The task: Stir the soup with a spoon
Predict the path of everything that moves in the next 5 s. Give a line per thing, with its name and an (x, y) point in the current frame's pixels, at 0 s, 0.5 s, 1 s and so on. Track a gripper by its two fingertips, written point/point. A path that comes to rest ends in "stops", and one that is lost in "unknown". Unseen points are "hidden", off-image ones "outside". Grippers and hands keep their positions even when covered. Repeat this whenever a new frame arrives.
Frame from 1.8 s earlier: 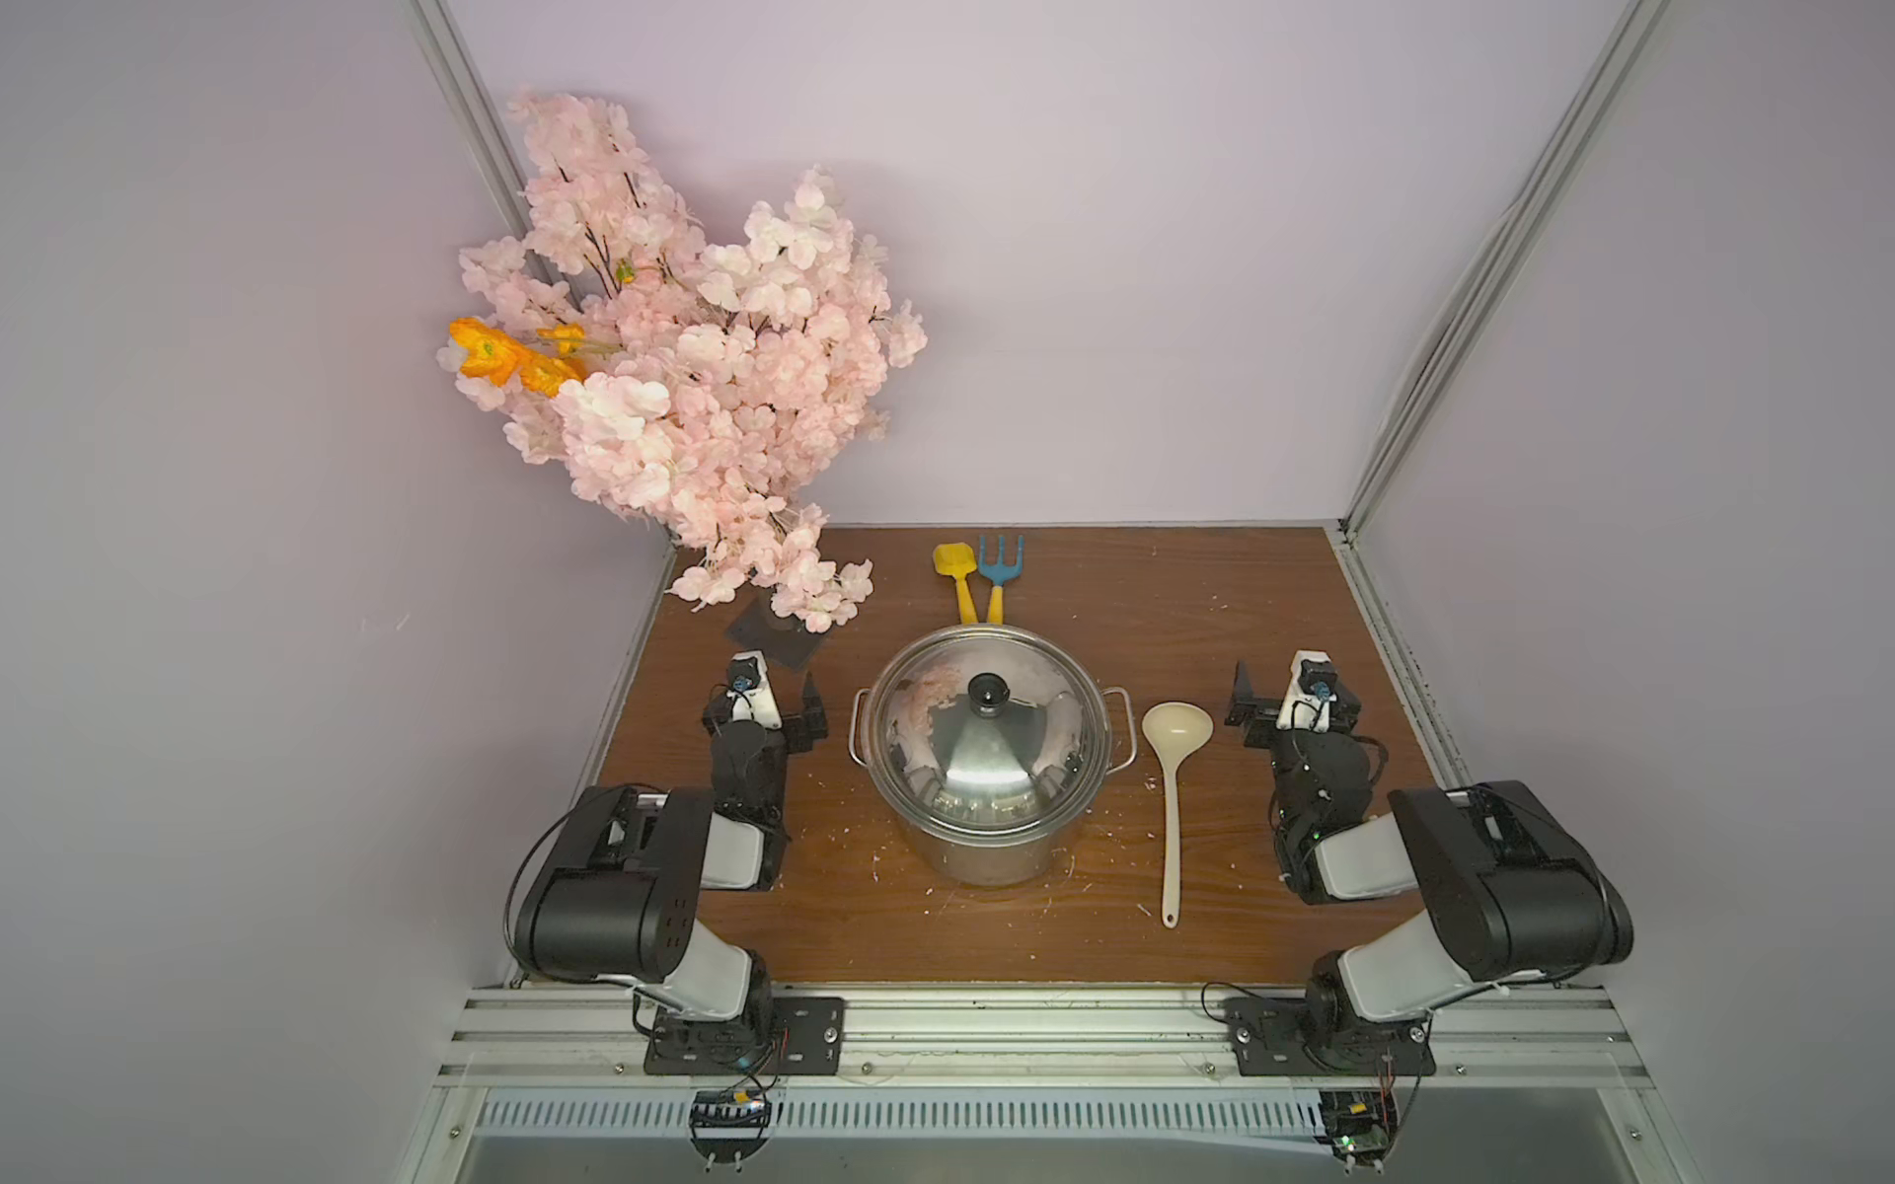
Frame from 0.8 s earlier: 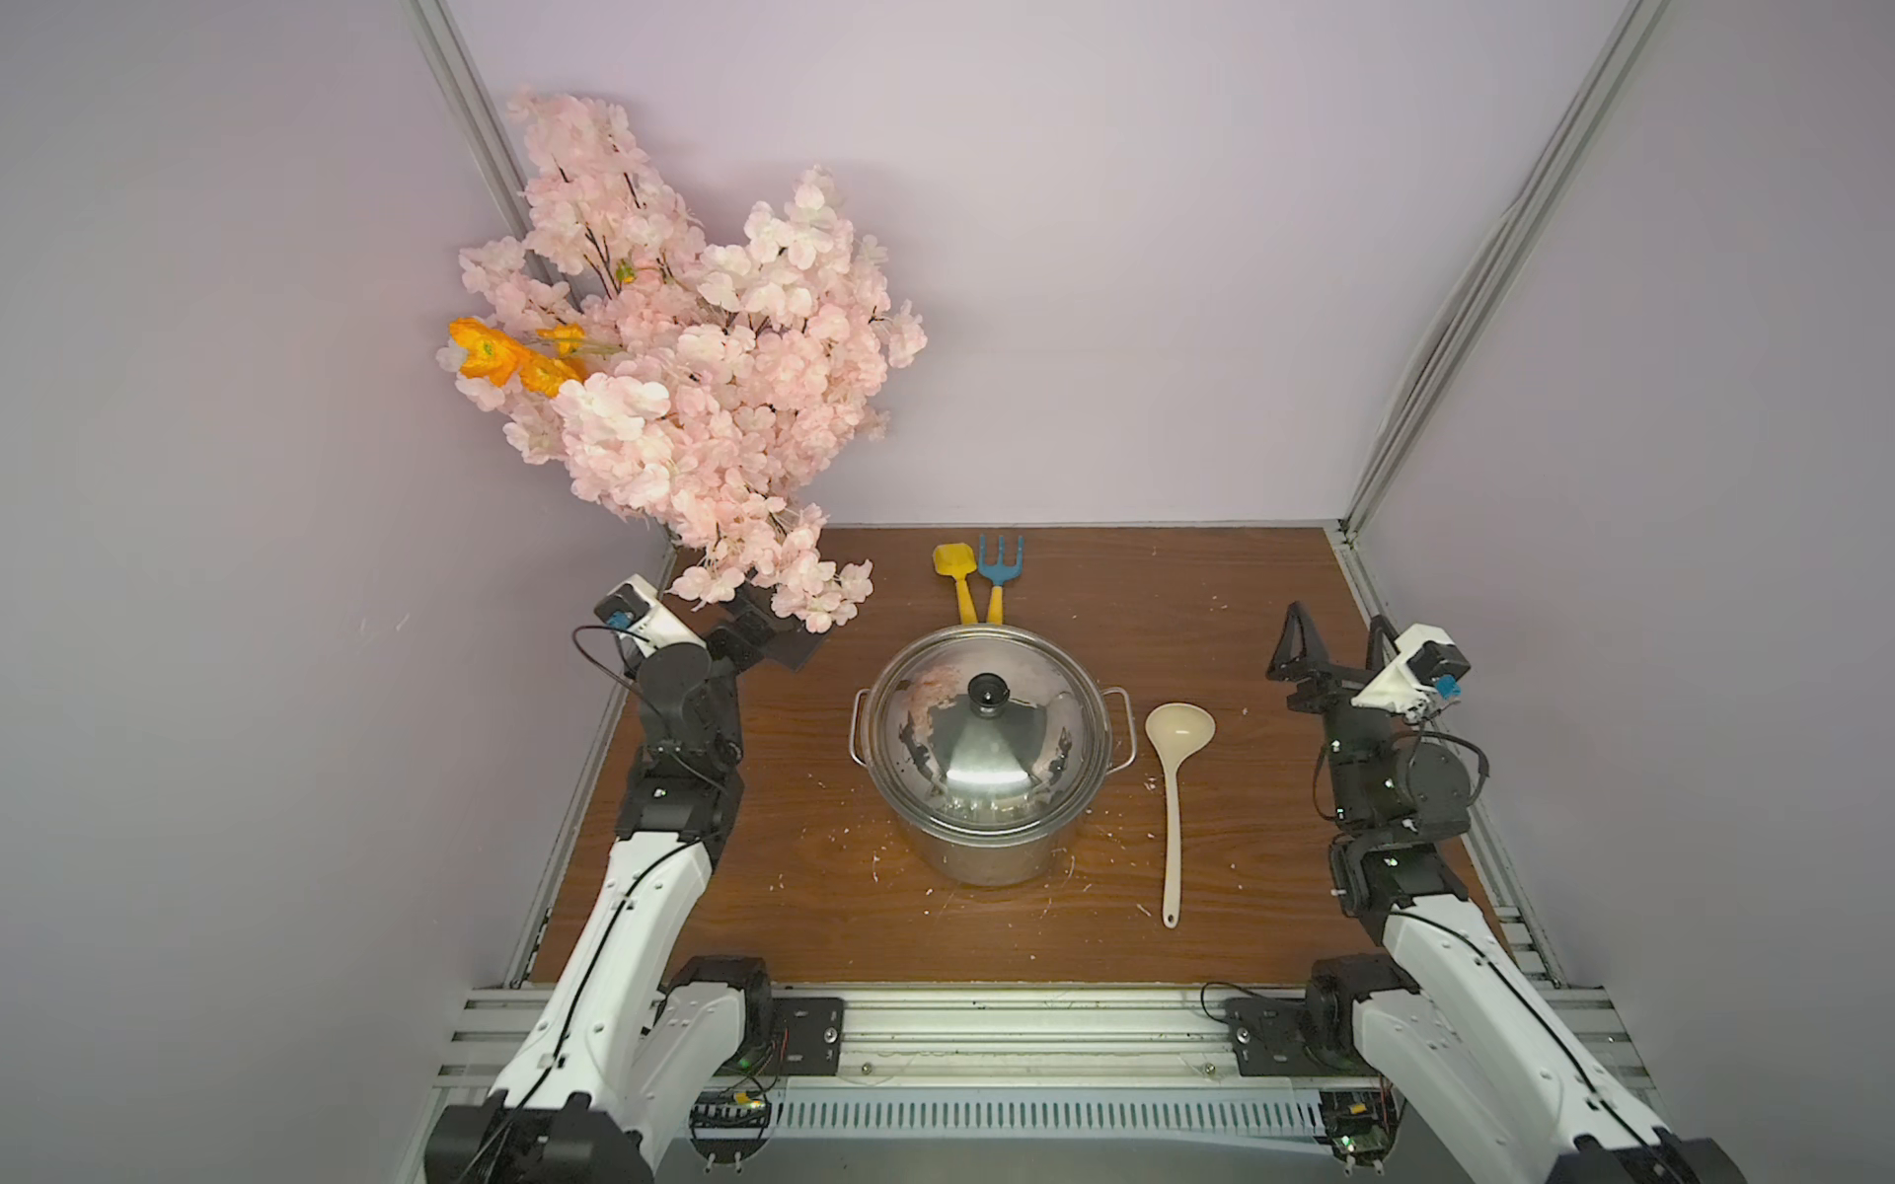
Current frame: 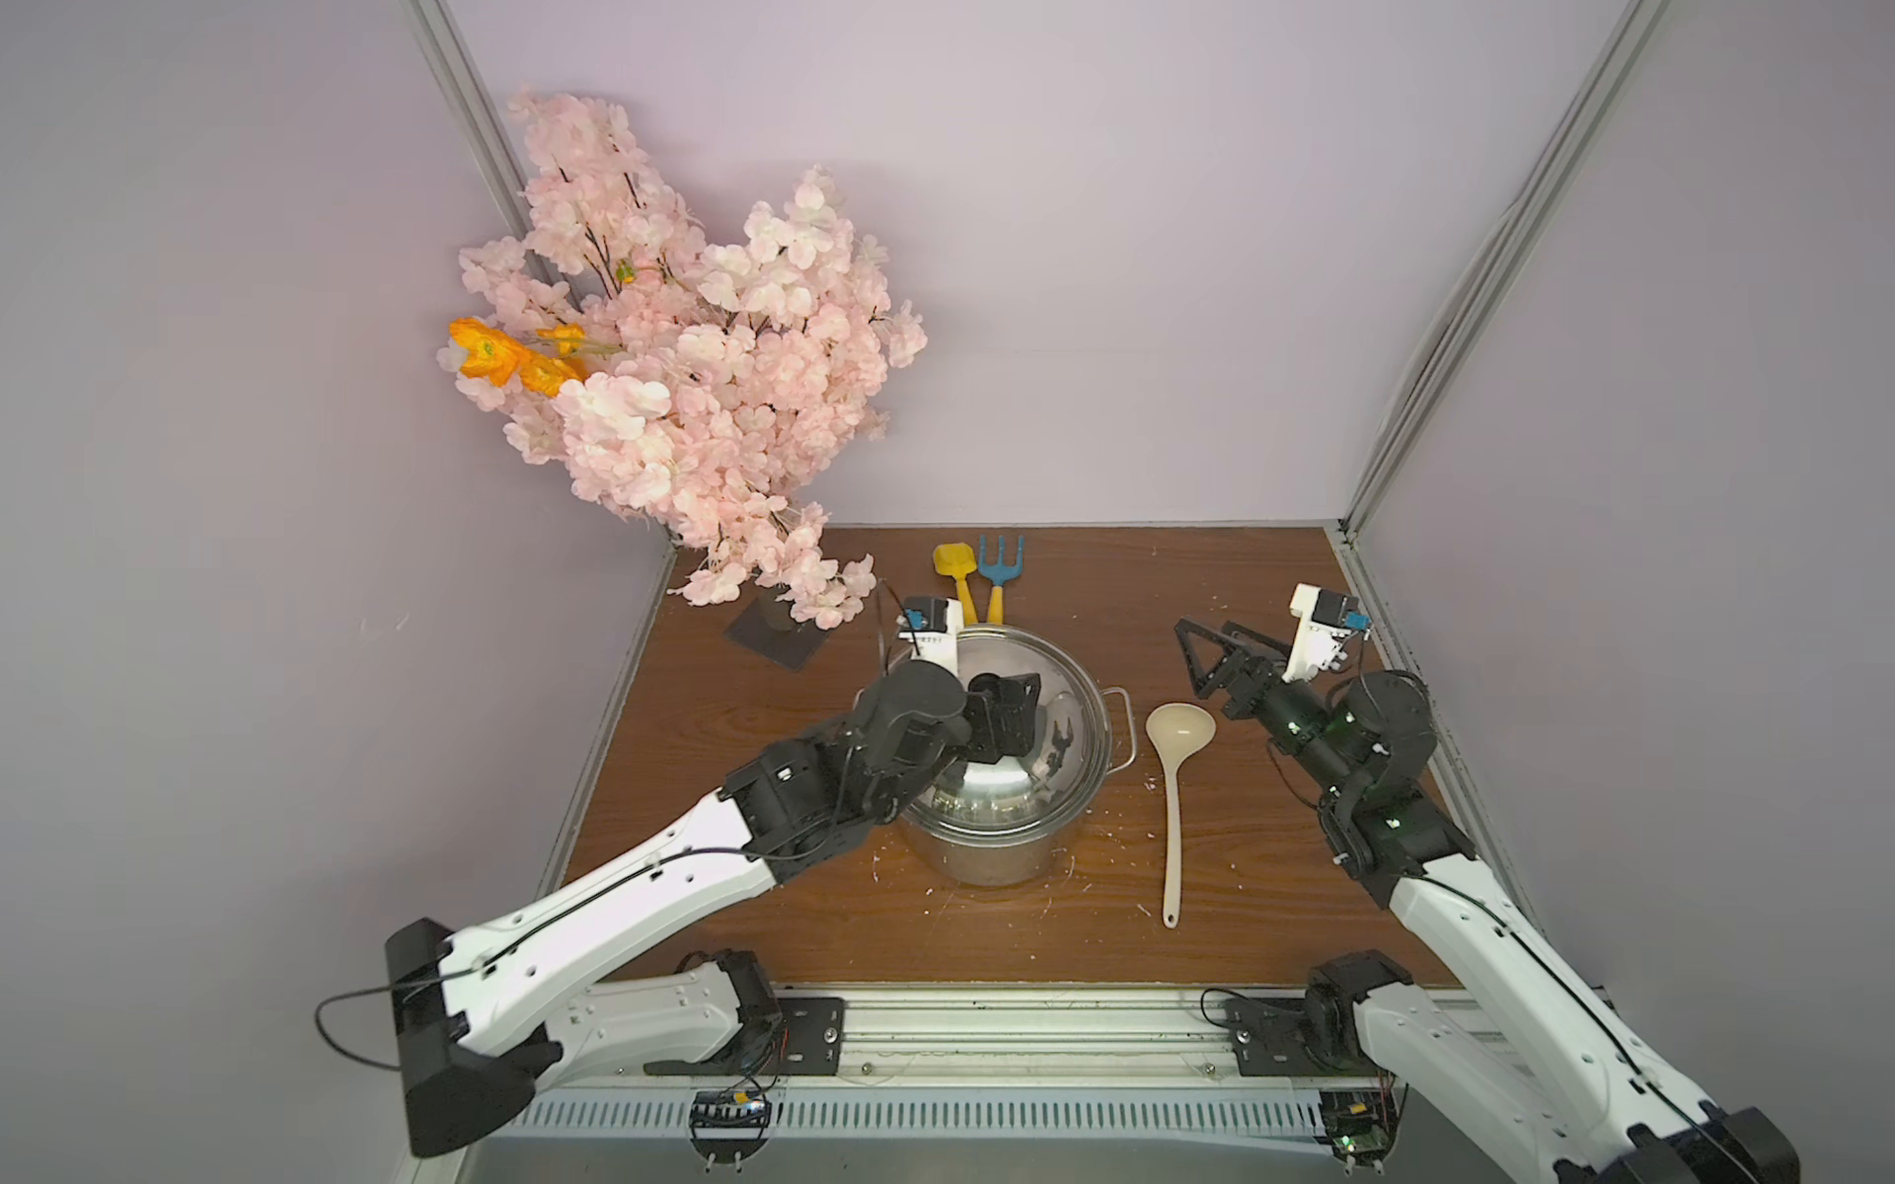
steel lid with black knob: (986, 728) (986, 728) (988, 730) (985, 723) (920, 717) (811, 747) (755, 786) (722, 797) (698, 815) (714, 820) (714, 820)
left gripper: (1001, 684)/(1039, 681) (953, 690)/(1033, 696) (963, 697)/(1017, 699) (964, 691)/(1003, 691) (890, 678)/(926, 677) (776, 708)/(810, 705) (734, 755)/(769, 751) (713, 763)/(748, 760) (690, 773)/(727, 773) (686, 780)/(737, 776) (707, 741)/(771, 731)
right gripper: (1179, 622)/(1226, 625) (1149, 636)/(1202, 636) (1151, 635)/(1204, 635) (1153, 633)/(1206, 633) (1156, 632)/(1212, 633) (1154, 633)/(1215, 635) (1150, 638)/(1212, 639) (1151, 643)/(1213, 646) (1146, 658)/(1204, 663) (1146, 684)/(1190, 693) (1158, 730)/(1180, 727)

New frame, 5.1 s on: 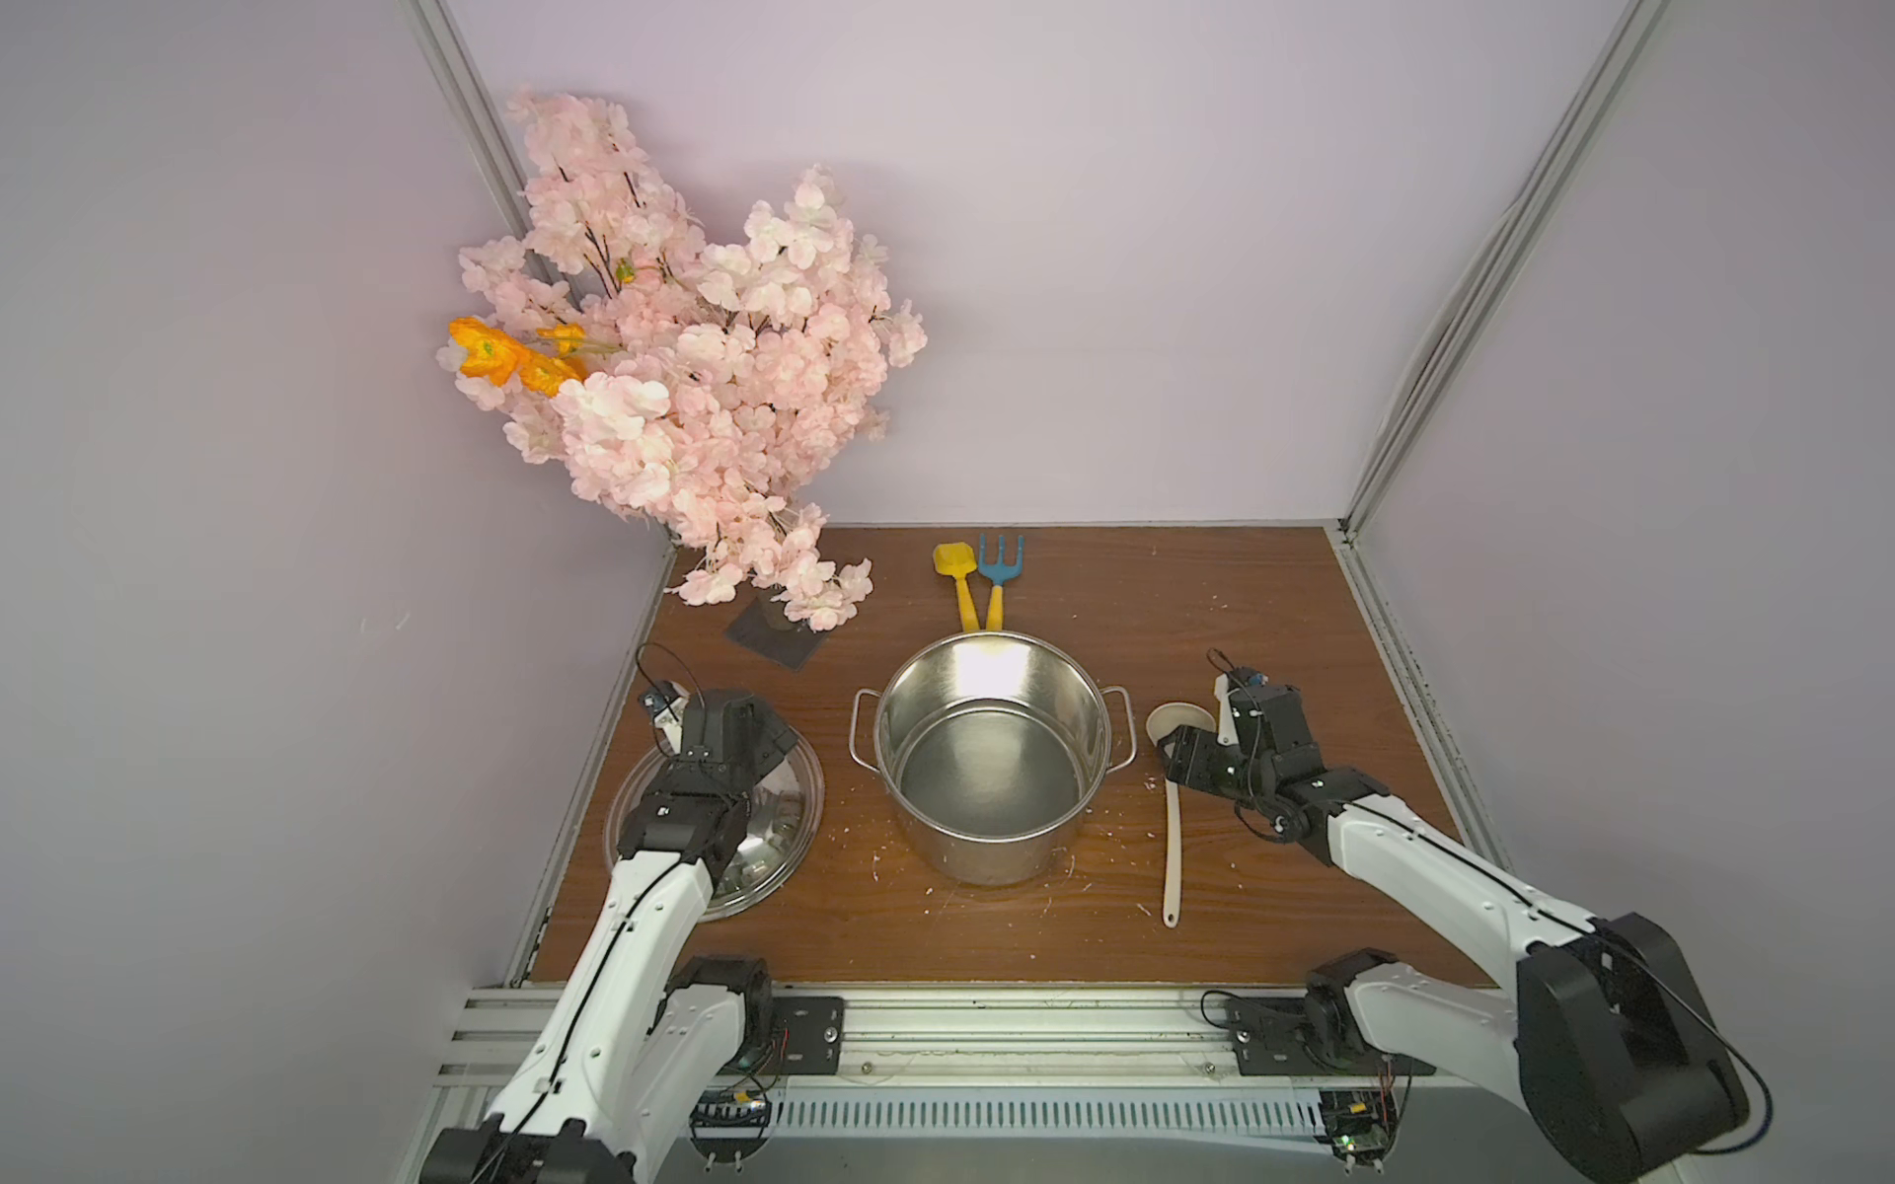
cream plastic ladle: (1173, 793) (1173, 793) (1165, 791) (1171, 778) (1161, 734) (1096, 667) (1032, 600) (1012, 597) (1004, 610) (974, 606) (952, 603)
left gripper: (714, 731)/(779, 719) (749, 713)/(794, 699) (775, 708)/(812, 700) (795, 697)/(829, 696) (843, 684)/(876, 685) (946, 676)/(970, 680) (1048, 668)/(1065, 676) (1051, 665)/(1064, 674) (1027, 663)/(1039, 672) (1006, 659)/(1016, 668) (988, 654)/(998, 663)
right gripper: (1161, 740)/(1179, 734) (1155, 778)/(1170, 761) (1153, 778)/(1164, 764) (1165, 768)/(1173, 756) (1158, 725)/(1163, 714) (1090, 658)/(1096, 648) (1023, 591)/(1029, 582) (1002, 589)/(1008, 579) (992, 604)/(998, 592) (1036, 665)/(1049, 653) (1039, 695)/(1052, 683)

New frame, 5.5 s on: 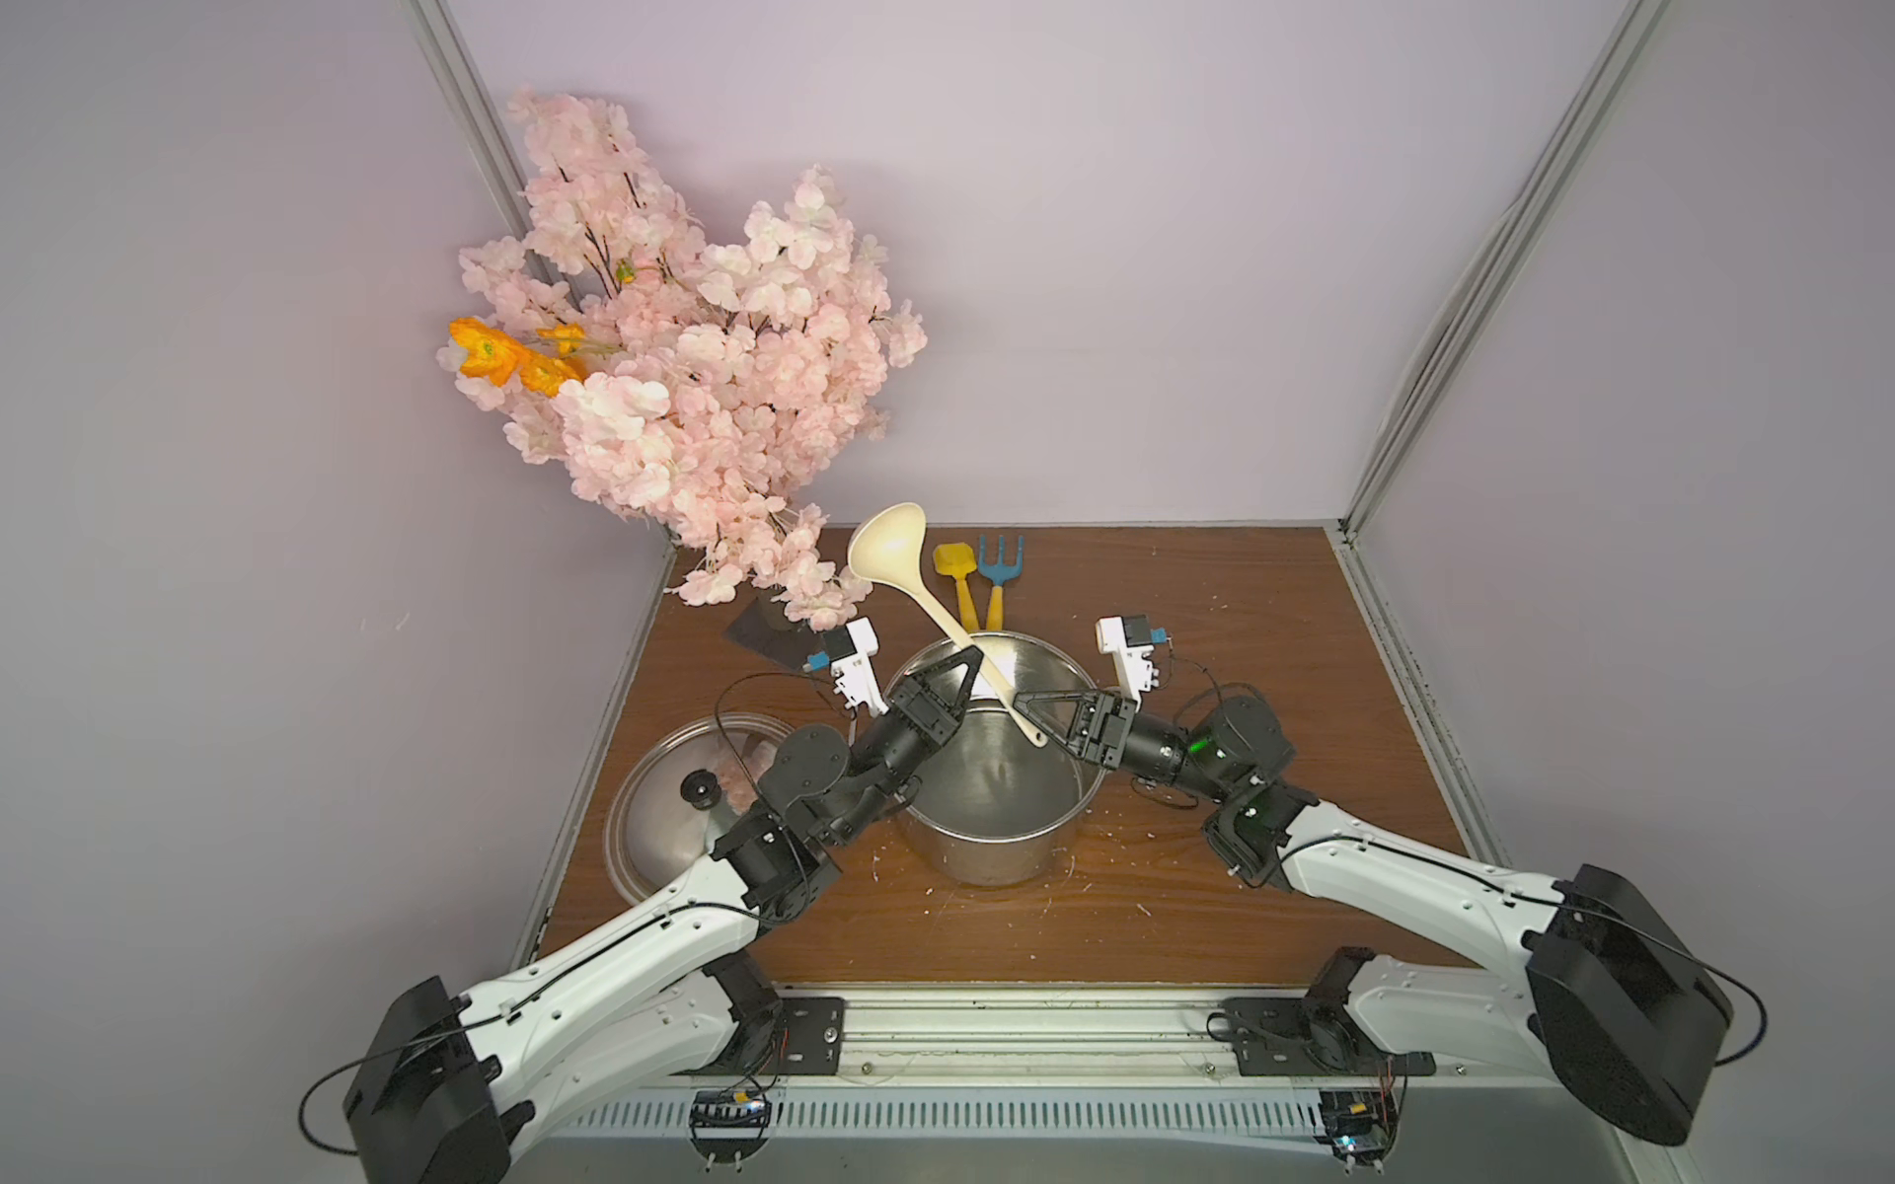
cream plastic ladle: (936, 601) (942, 603) (970, 600) (1013, 593) (1029, 634) (1041, 693) (1040, 704) (1031, 708) (1020, 713) (1009, 718) (1027, 727)
left gripper: (971, 648)/(983, 657) (978, 646)/(989, 657) (962, 653)/(979, 664) (931, 667)/(957, 674) (878, 689)/(911, 695) (857, 719)/(887, 732) stops
right gripper: (1013, 704)/(1024, 693) (1006, 700)/(1016, 693) (1029, 686)/(1038, 679) (1070, 664)/(1079, 656) (1098, 687)/(1106, 678) (1110, 731)/(1119, 722) (1087, 725)/(1096, 716) (1067, 725)/(1075, 716) (1049, 728)/(1058, 719) (1031, 731)/(1040, 722) (1050, 740)/(1059, 731)

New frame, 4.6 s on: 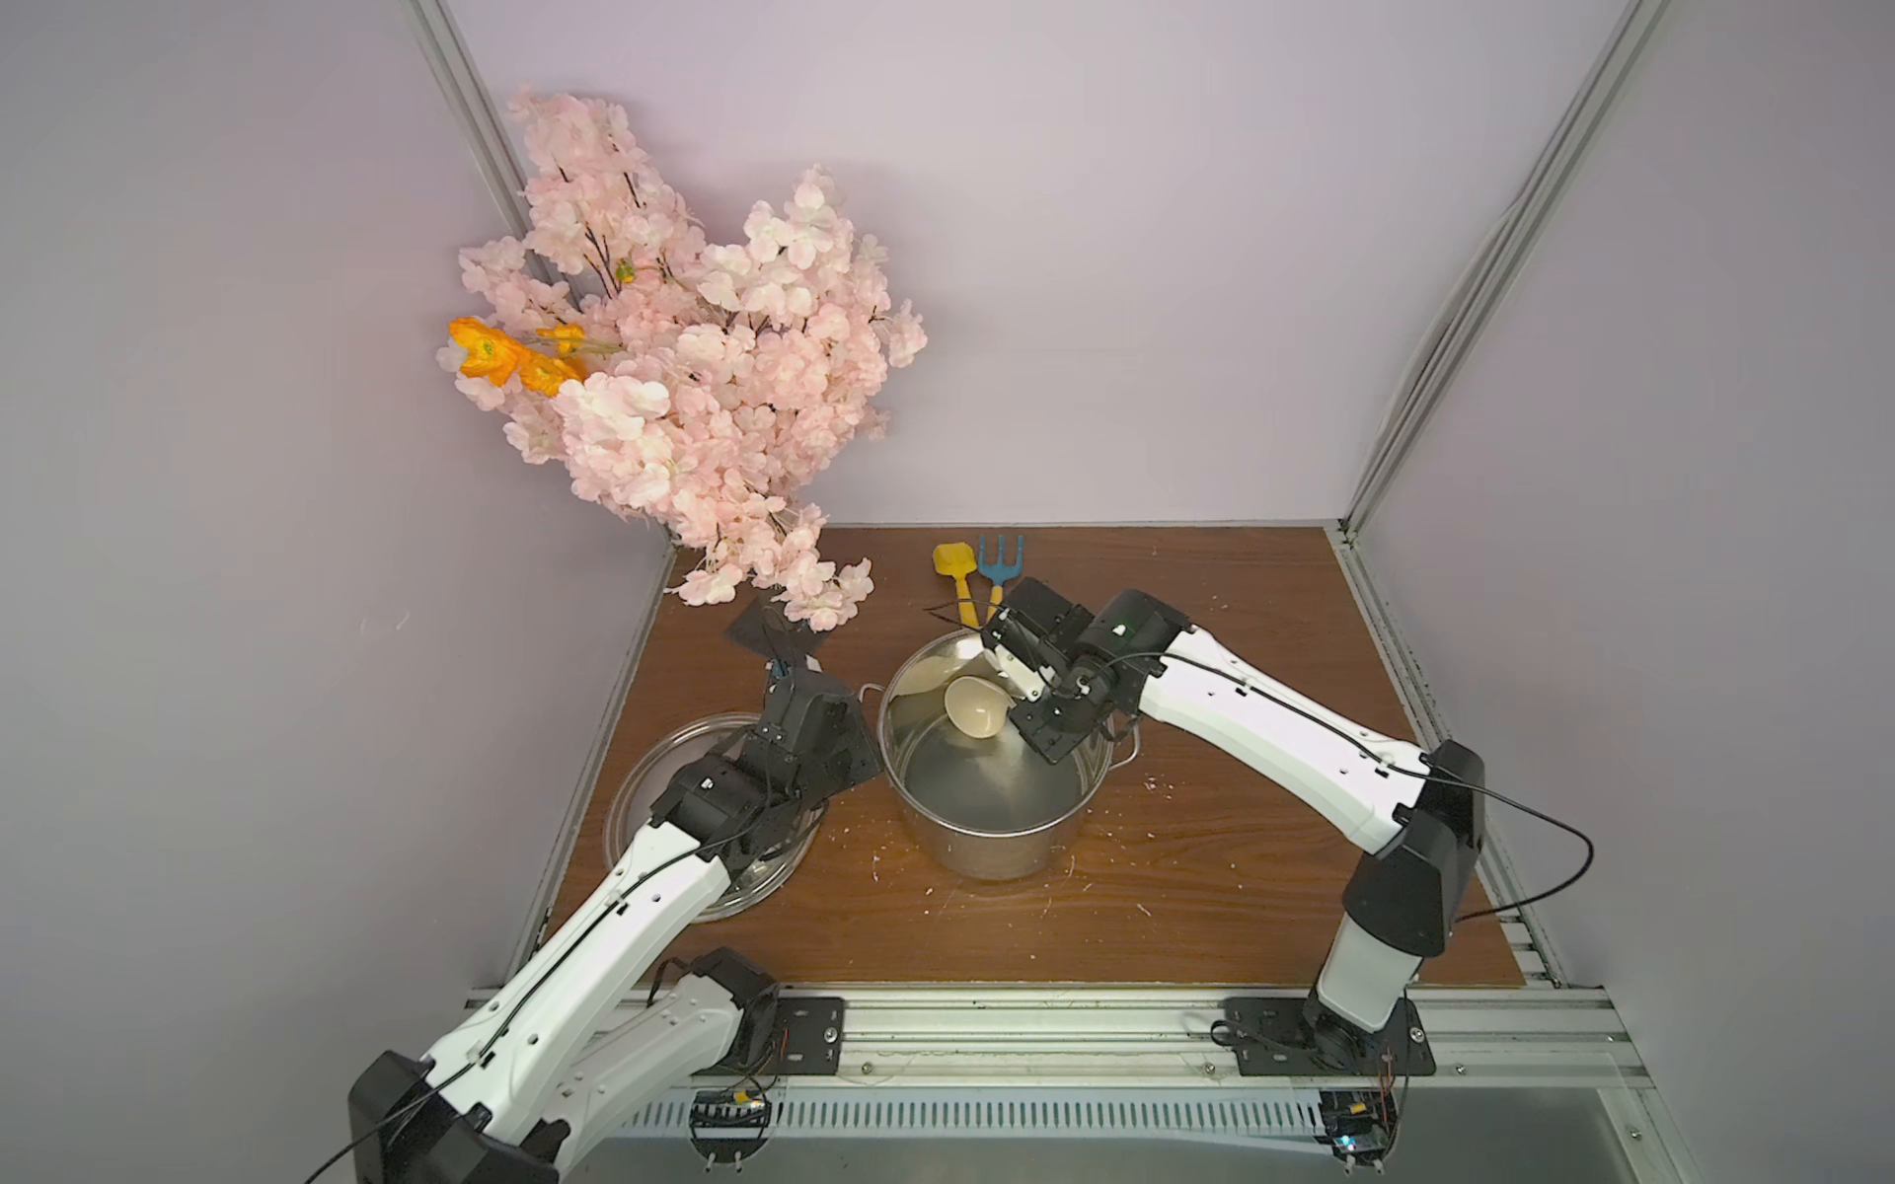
cream plastic ladle: (1007, 719) (1033, 729) (1013, 716) (1001, 744) (1022, 731) (1011, 732) (1046, 732) (1040, 726) (1034, 720) (1044, 722) (1057, 725)
right gripper: (1027, 731)/(1036, 722) (1055, 742)/(1064, 733) (1036, 728)/(1045, 719) (1025, 755)/(1033, 746) (1046, 744)/(1055, 735) (1038, 744)/(1046, 735) (1073, 746)/(1082, 737) (1068, 739)/(1077, 730) (1064, 732)/(1073, 724) (1072, 735)/(1081, 726) (1084, 739)/(1093, 730)

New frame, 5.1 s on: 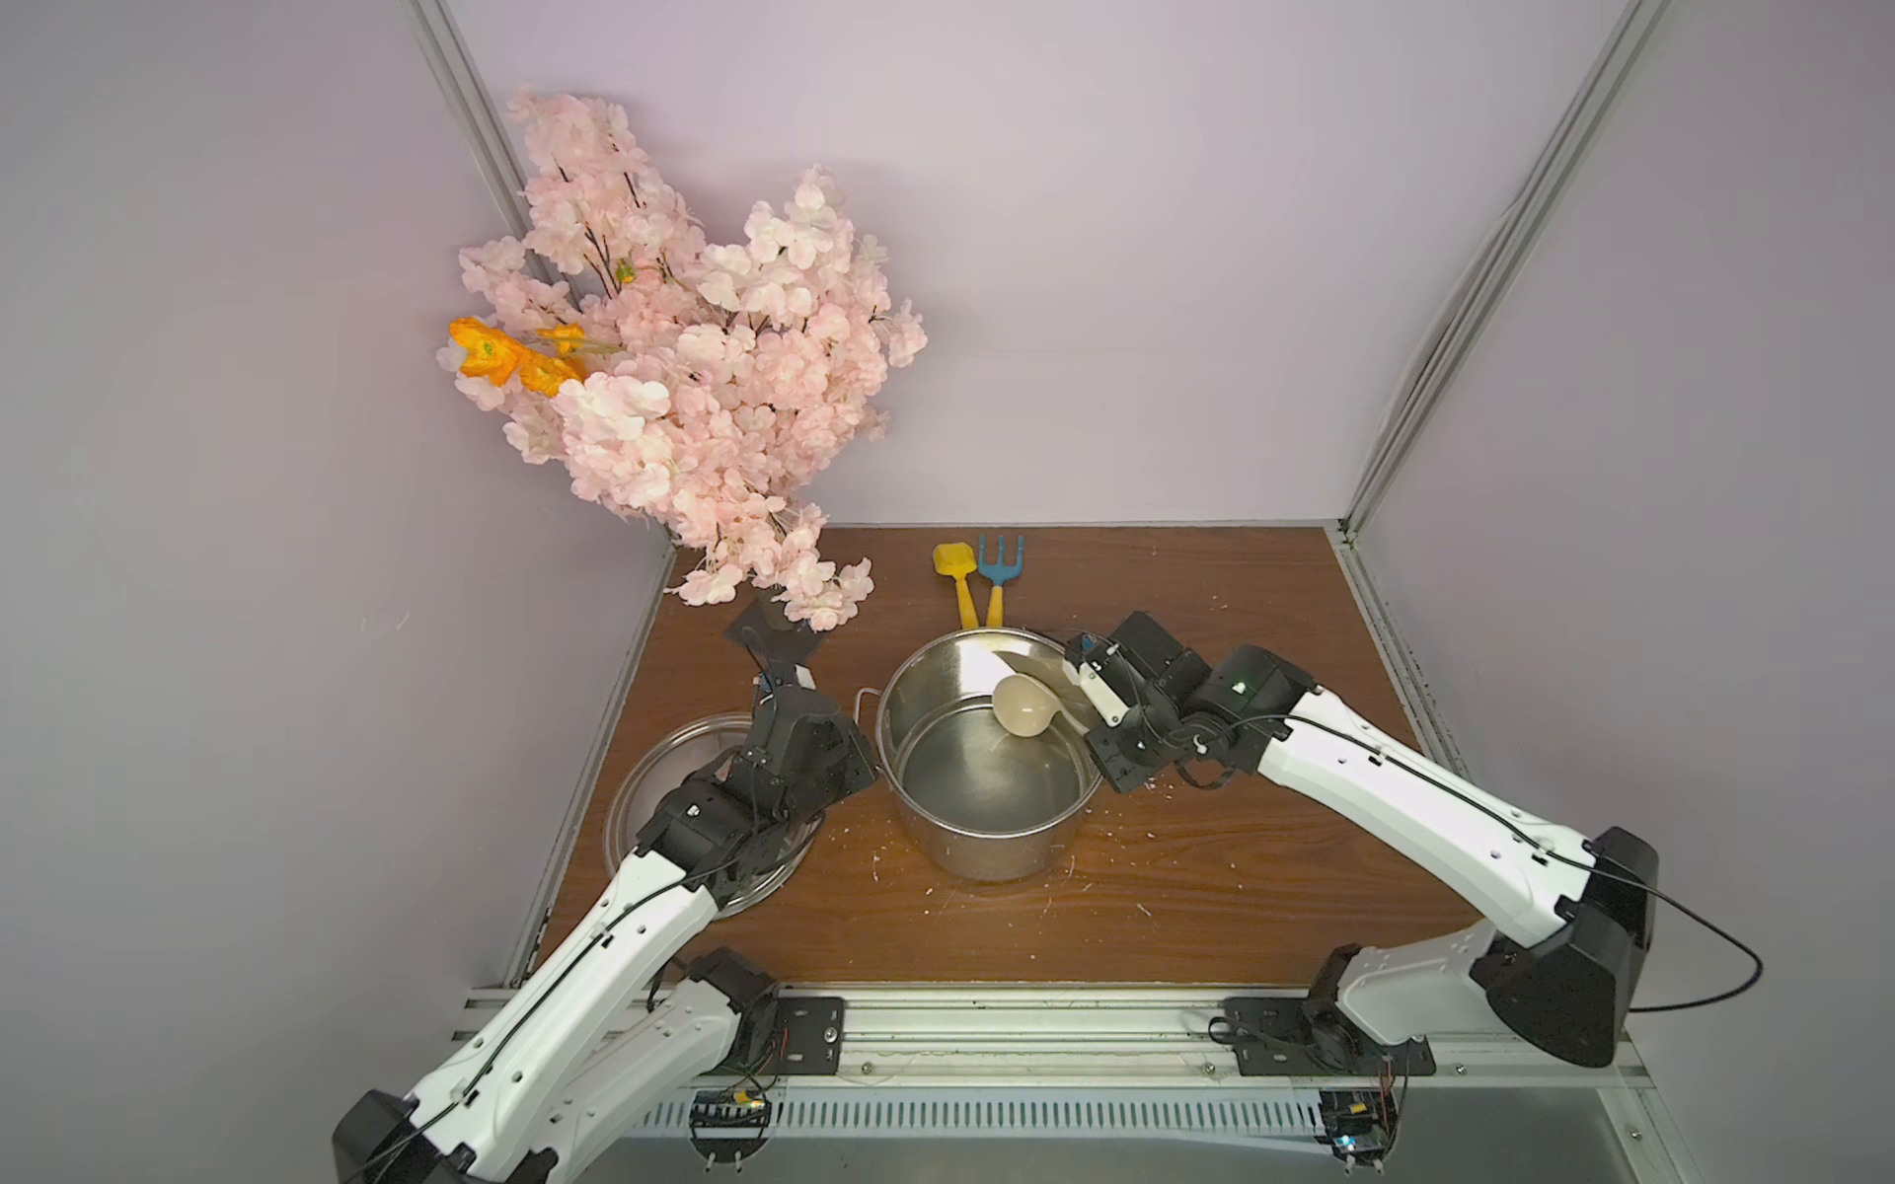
cream plastic ladle: (1060, 725) (980, 755) (1045, 737) (980, 746) (1025, 757) (1016, 731) (1018, 772) (1032, 757) (1046, 741) (1039, 734) (1007, 753)
right gripper: (1087, 740)/(1095, 731) (1016, 767)/(1024, 758) (1075, 755)/(1084, 746) (1013, 758)/(1022, 749) (1054, 772)/(1063, 763) (1043, 745)/(1052, 736) (1048, 787)/(1057, 778) (1061, 773)/(1070, 764) (1073, 758)/(1082, 749) (1067, 750)/(1076, 741) (1043, 764)/(1052, 755)

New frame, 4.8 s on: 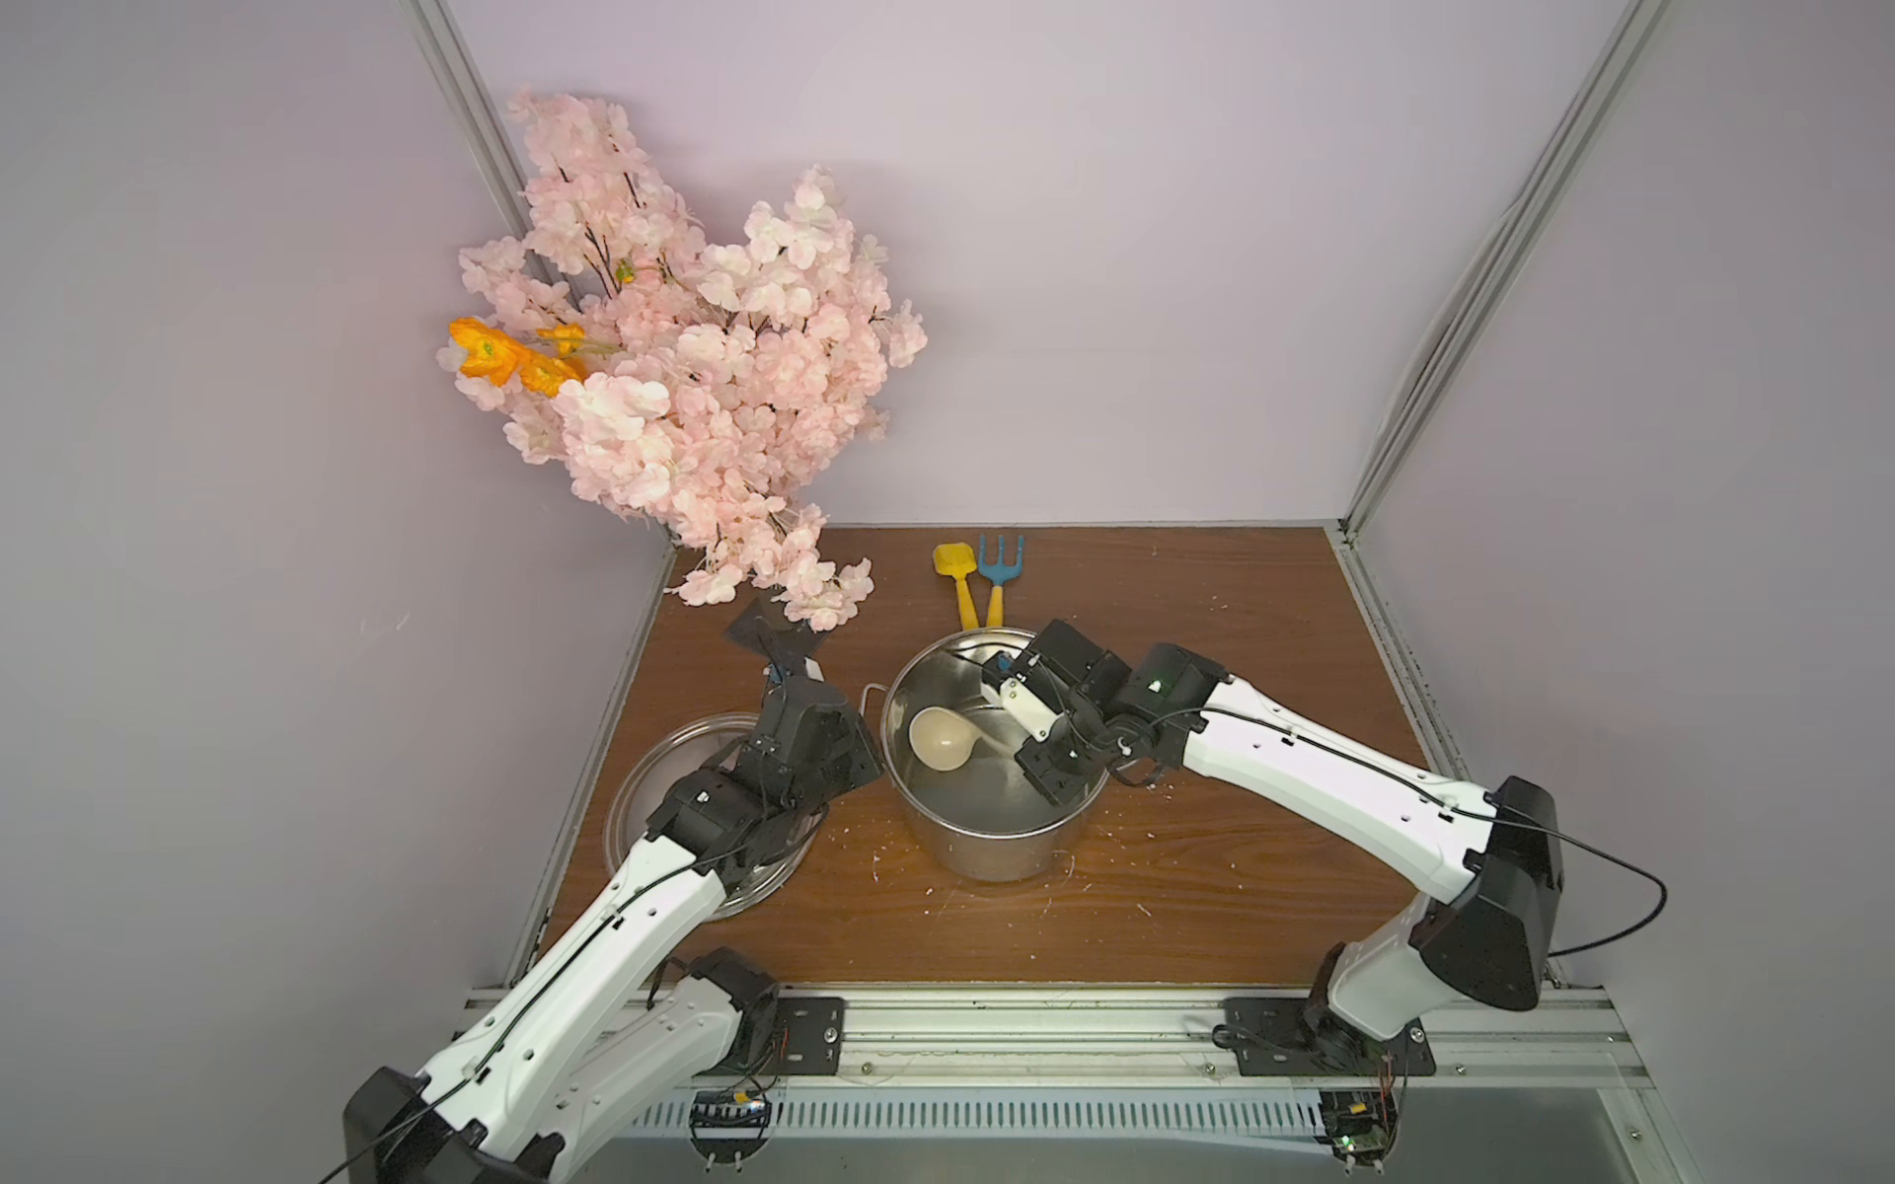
cream plastic ladle: (983, 752) (1042, 755) (1013, 719) (1000, 771) (1023, 735) (1020, 759) (1026, 733) stops
right gripper: (1019, 761)/(1027, 752) (1081, 770)/(1090, 761) (1045, 731)/(1054, 722) (1039, 783)/(1047, 774) (1049, 745)/(1058, 736) (1049, 770)/(1058, 761) (1051, 740)/(1059, 732) stops

